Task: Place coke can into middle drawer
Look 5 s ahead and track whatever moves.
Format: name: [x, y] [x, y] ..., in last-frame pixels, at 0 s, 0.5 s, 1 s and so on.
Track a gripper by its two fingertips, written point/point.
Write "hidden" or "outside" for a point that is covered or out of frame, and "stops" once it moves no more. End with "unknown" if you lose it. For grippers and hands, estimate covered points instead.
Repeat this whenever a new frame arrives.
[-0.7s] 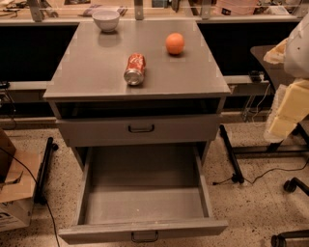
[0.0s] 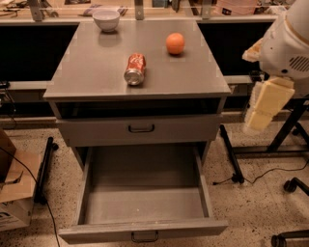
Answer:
red coke can: [135, 69] [135, 69] [135, 69] [135, 69] [135, 69] [135, 69] [132, 68] [128, 68] [123, 68] [119, 68] [117, 68]
robot gripper: [252, 133]/[246, 129] [204, 113]/[201, 109] [182, 104]/[180, 100] [173, 101]/[171, 97] [154, 101]/[153, 97] [135, 94]/[136, 89] [120, 90]/[124, 82] [111, 86]/[118, 77] [106, 83]/[114, 73] [104, 81]/[113, 69] [108, 79]/[114, 64]

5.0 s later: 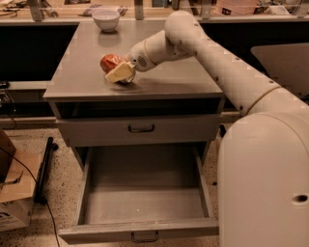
red coke can: [117, 68] [120, 70] [134, 87] [148, 111] [149, 136] [151, 160] [150, 170] [149, 178] [148, 192] [148, 200] [146, 200]
robot gripper: [108, 79]/[114, 64] [118, 84]/[121, 63] [138, 102]/[134, 77] [154, 126]/[147, 100] [154, 149]/[149, 127] [153, 172]/[152, 154] [152, 181]/[151, 165] [150, 189]/[149, 173] [149, 202]/[148, 187] [148, 209]/[148, 195] [145, 209]/[146, 195]

